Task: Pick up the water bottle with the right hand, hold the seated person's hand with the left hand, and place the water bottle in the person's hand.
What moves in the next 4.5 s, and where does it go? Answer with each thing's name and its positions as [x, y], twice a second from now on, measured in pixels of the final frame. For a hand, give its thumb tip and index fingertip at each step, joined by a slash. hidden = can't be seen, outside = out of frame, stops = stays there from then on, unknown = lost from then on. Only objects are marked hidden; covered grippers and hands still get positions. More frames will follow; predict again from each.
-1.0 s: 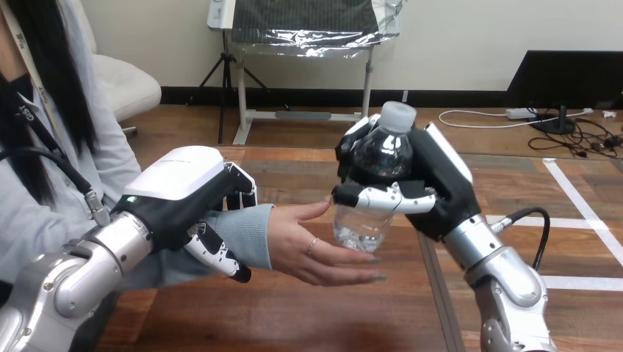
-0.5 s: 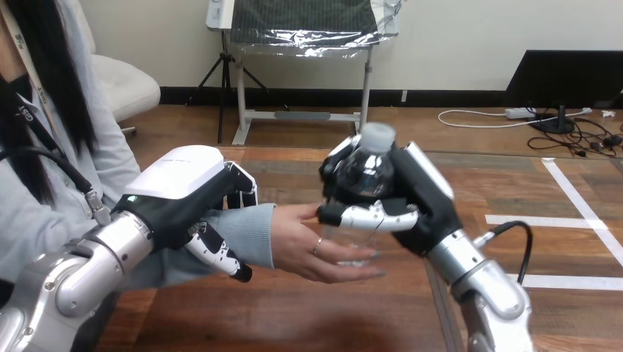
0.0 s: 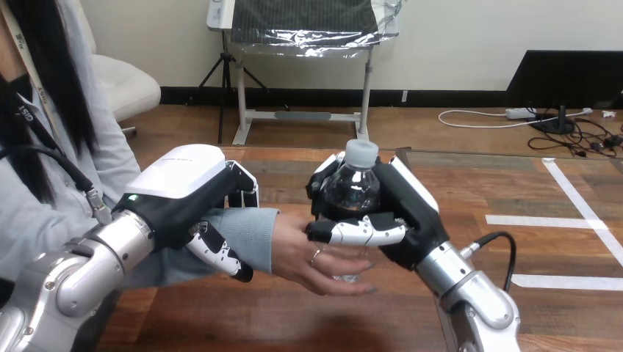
clear plastic water bottle: [351, 213] [346, 222] [343, 225] [341, 228] [340, 226] [338, 223] [336, 220] [335, 217] [340, 216] [321, 216]
left robot hand: [248, 277]/[252, 210] [244, 284]/[250, 217] [244, 287]/[250, 221] [244, 289]/[249, 223] [245, 288]/[251, 222] [247, 288]/[254, 222] [249, 288]/[257, 222] [254, 289]/[261, 222] [267, 280]/[274, 196] [266, 284]/[275, 172]
right robot hand: [309, 230]/[311, 192] [303, 242]/[305, 201] [299, 246]/[302, 205] [297, 249]/[300, 208] [299, 248]/[299, 206] [300, 242]/[297, 186] [302, 235]/[295, 163] [306, 224]/[301, 139] [325, 199]/[316, 130] [336, 203]/[324, 140]
person's hand: [328, 220]/[373, 264] [324, 232]/[370, 273] [323, 237]/[367, 274] [321, 241]/[365, 275] [322, 239]/[366, 272] [321, 240]/[366, 269] [320, 240]/[367, 265] [320, 239]/[369, 260] [323, 238]/[372, 262] [305, 232]/[344, 257]

